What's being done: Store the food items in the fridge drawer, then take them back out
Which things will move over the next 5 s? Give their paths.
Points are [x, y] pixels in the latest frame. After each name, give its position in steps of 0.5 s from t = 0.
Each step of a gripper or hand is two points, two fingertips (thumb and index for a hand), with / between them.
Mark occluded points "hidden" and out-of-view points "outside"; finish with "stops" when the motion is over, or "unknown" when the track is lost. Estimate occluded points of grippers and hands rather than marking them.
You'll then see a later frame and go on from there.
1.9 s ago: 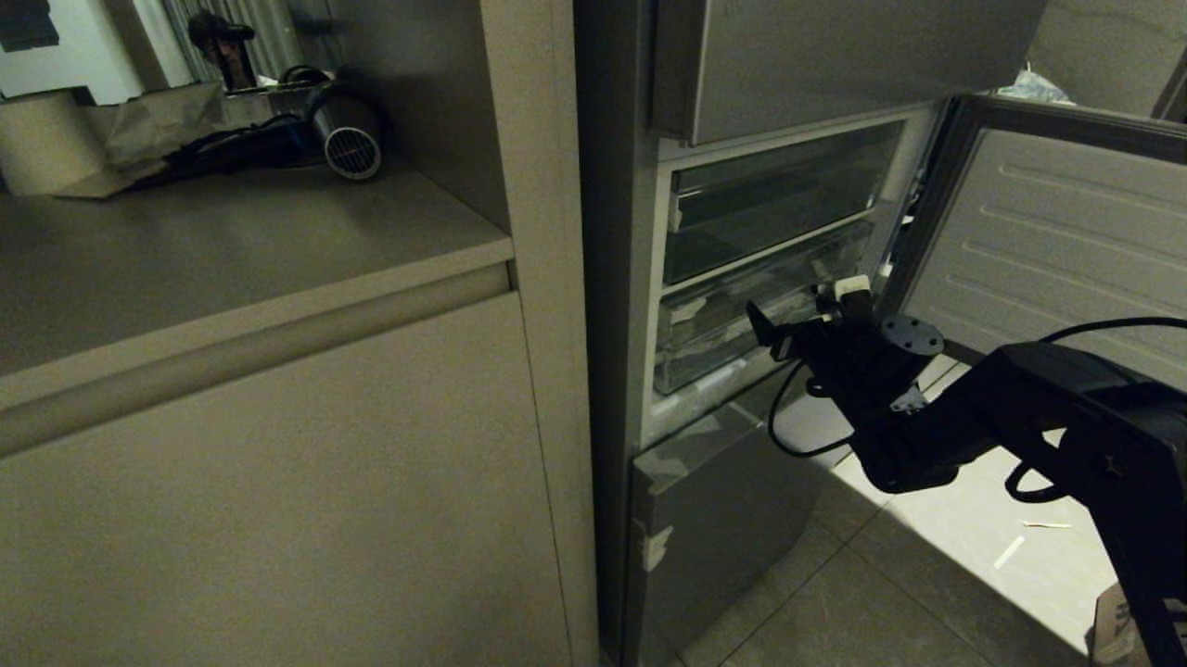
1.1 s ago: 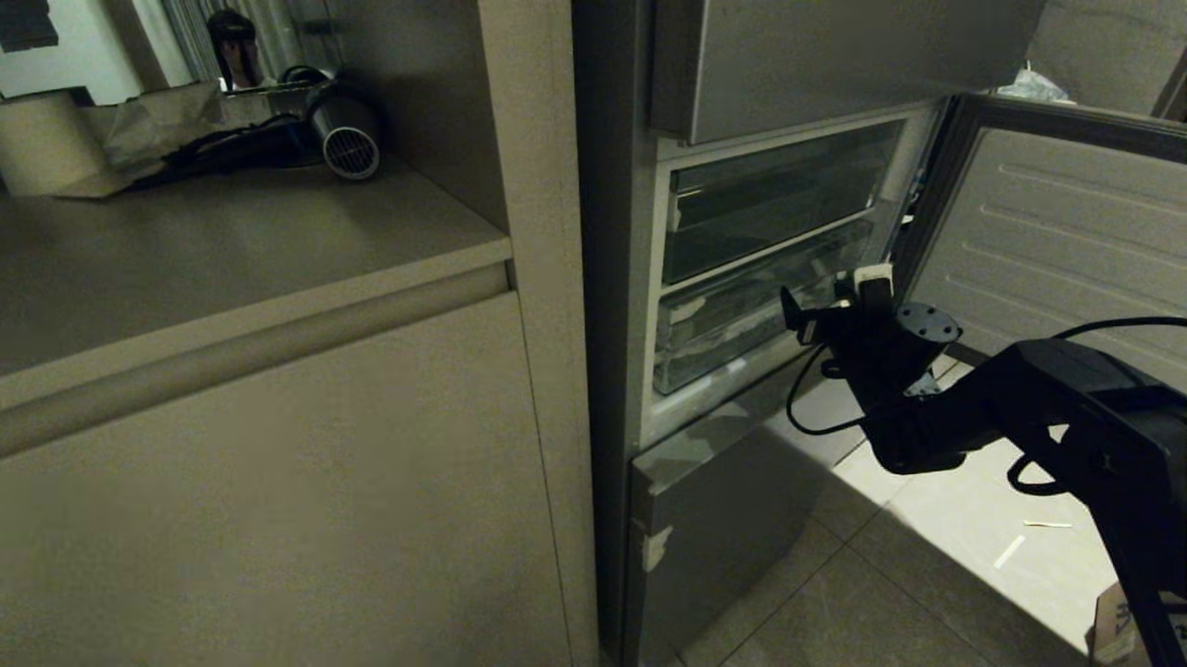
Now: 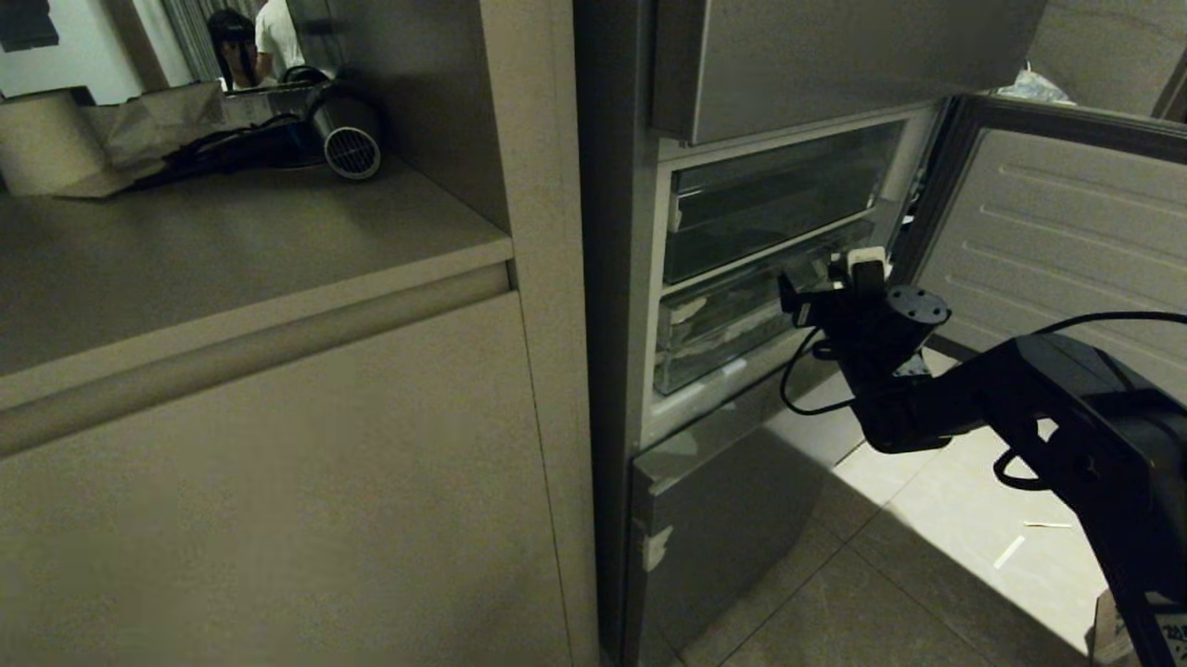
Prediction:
right gripper: [781, 272]/[836, 265] [784, 282]/[838, 275] [787, 280]/[838, 272] [791, 272]/[841, 265] [799, 283]/[855, 277] [810, 306]/[872, 299] [832, 285]/[897, 274] [852, 265]/[918, 252] [833, 261]/[893, 251] [821, 263]/[875, 253] [817, 271]/[865, 259]

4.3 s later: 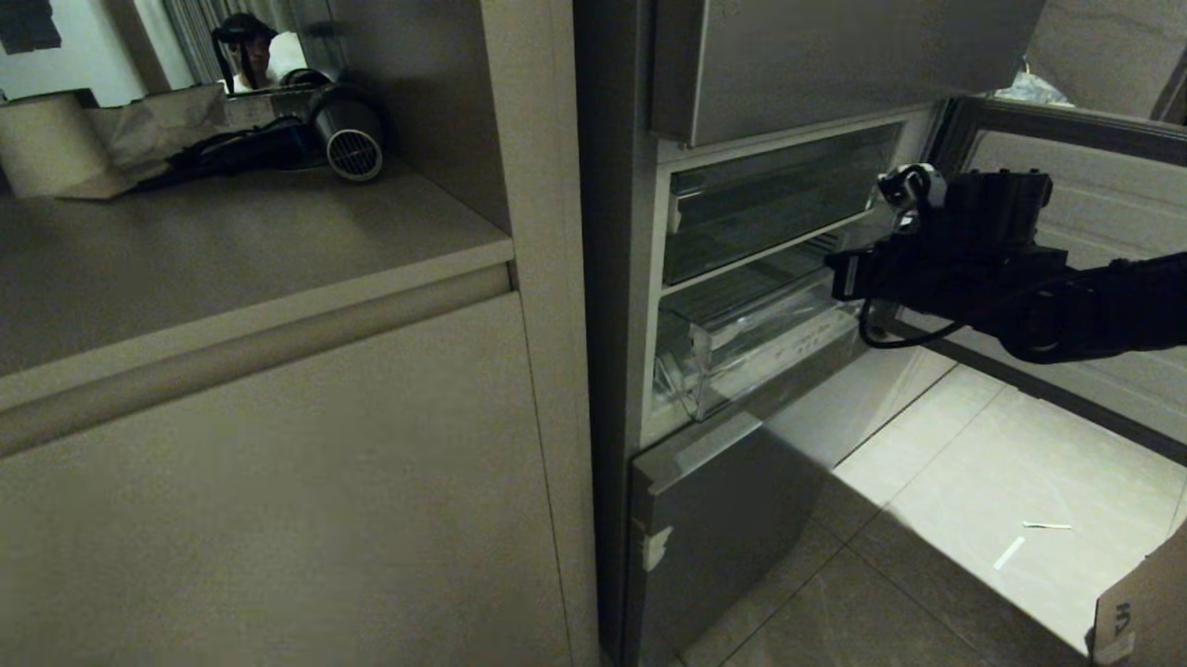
right gripper: [823, 259]/[879, 250] [819, 267]/[870, 256] [815, 275]/[860, 262] [837, 261]/[881, 249] [820, 267]/[863, 255] [809, 270]/[850, 258] [814, 277]/[854, 264] [836, 284]/[875, 271] [934, 301]/[970, 292] [1063, 324]/[1094, 322] outside

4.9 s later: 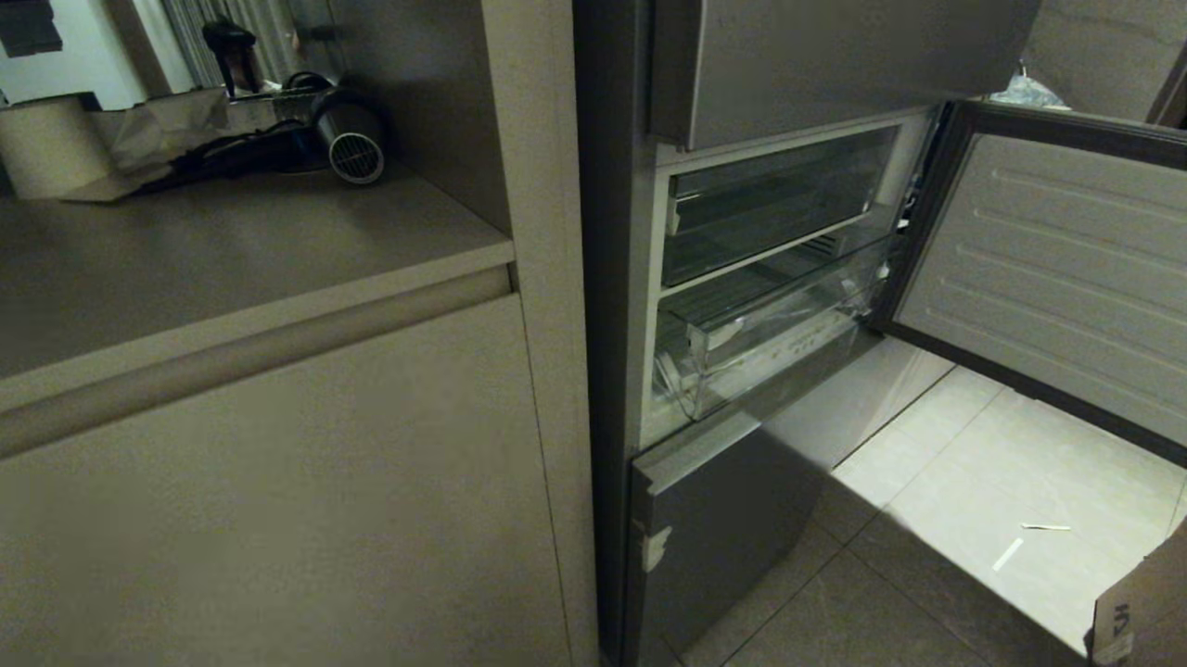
clear plastic fridge drawer: [775, 322] [770, 333] [765, 343] [761, 359] [757, 376] [733, 380] [710, 386] [685, 397] [660, 408] [659, 455] [660, 472]

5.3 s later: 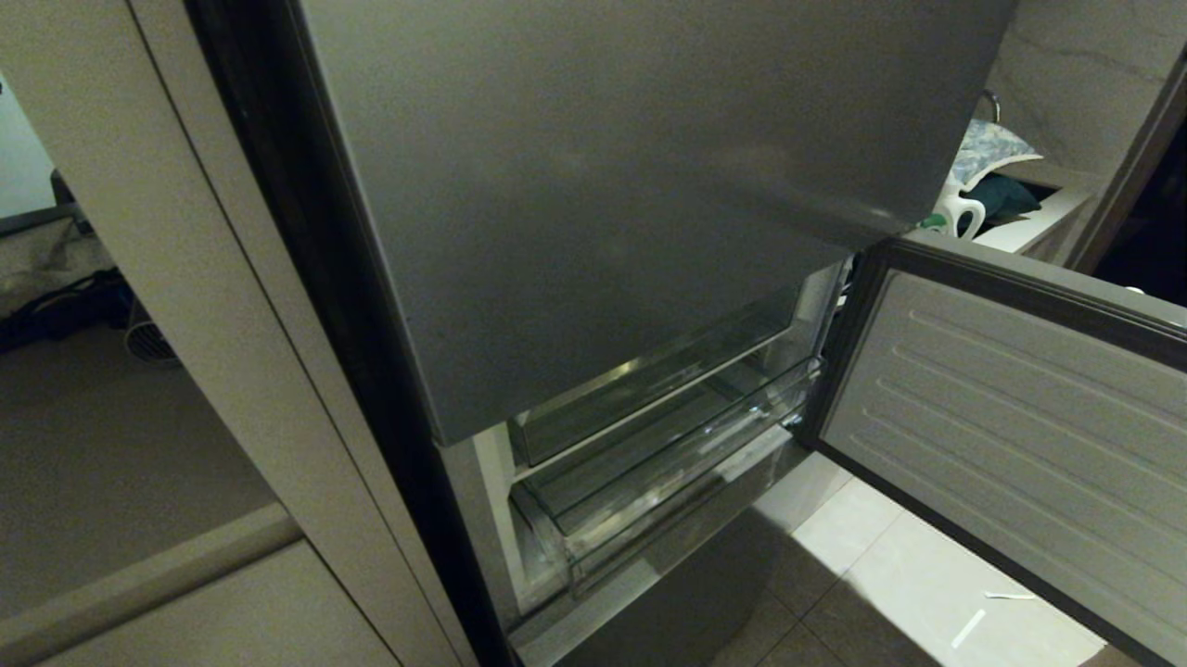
clear plastic fridge drawer: [660, 472] [660, 472] [660, 472] [660, 472] [660, 472] [660, 472] [660, 472] [662, 474] [671, 485] [682, 498] [701, 519]
gray satin pillow: hidden hidden hidden hidden hidden hidden hidden hidden hidden [1129, 107] [1087, 44]
right gripper: outside outside [916, 502]/[931, 498] [815, 459]/[826, 454] [774, 422]/[785, 418] [752, 398]/[761, 394] [736, 387]/[746, 384] [732, 390]/[741, 386] [744, 409]/[753, 406] [770, 436]/[779, 430] [799, 471]/[807, 465]

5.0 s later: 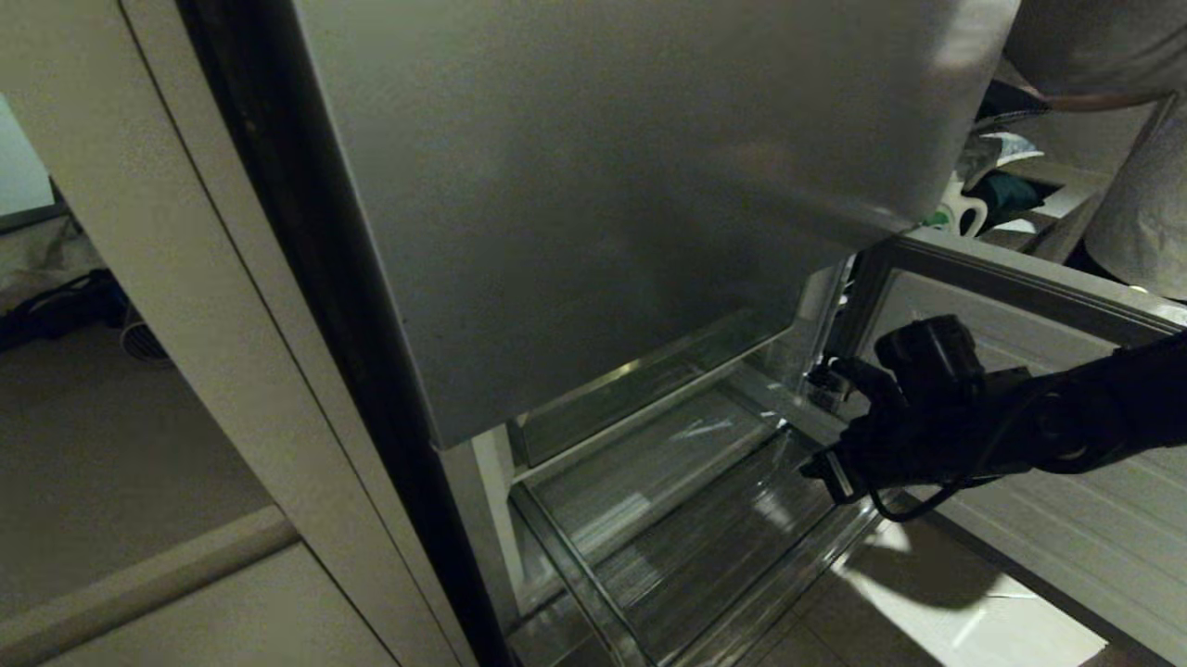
clear plastic fridge drawer: [701, 519] [707, 524] [717, 529] stops
gray satin pillow: [1087, 44] [1051, 29] [1003, 51] [976, 80] stops
right gripper: [799, 471]/[807, 465] [811, 475]/[818, 469] [824, 487]/[831, 481] [885, 503]/[892, 497] [1018, 544]/[1027, 536] [1152, 585]/[1161, 575] outside outside outside outside outside
hand on the left: outside [1003, 63]/[992, 70] outside [1009, 19]/[992, 24] outside outside outside outside outside outside outside
hand on the right: outside [1085, 15]/[1074, 17] [1004, 41]/[994, 31] [999, 73]/[988, 63] [1024, 74]/[1008, 63] [1050, 76]/[1028, 63] outside outside outside outside outside

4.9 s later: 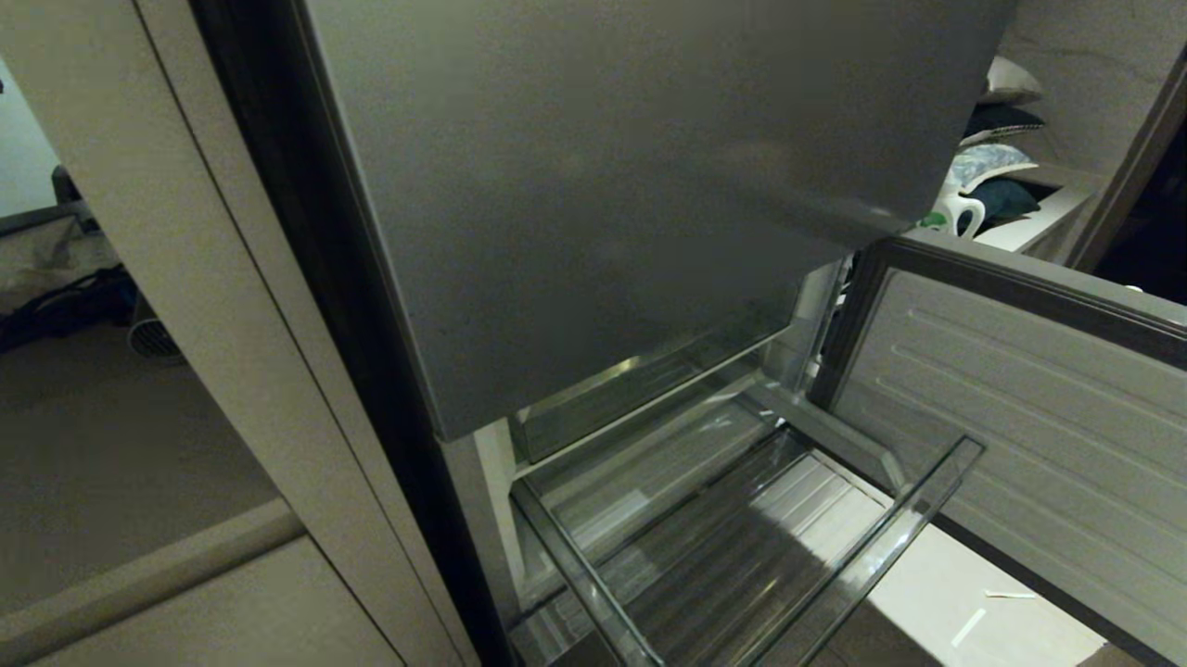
clear plastic fridge drawer: [727, 534] [712, 473] [702, 417] [697, 379] [697, 374] [666, 374] [610, 376] [555, 376] [517, 372] [516, 372] [389, 403]
gray satin pillow: [976, 83] [952, 77] [932, 73] [919, 72] [918, 71] [901, 69] [872, 69] [847, 70] [827, 70] [825, 70] [687, 67]

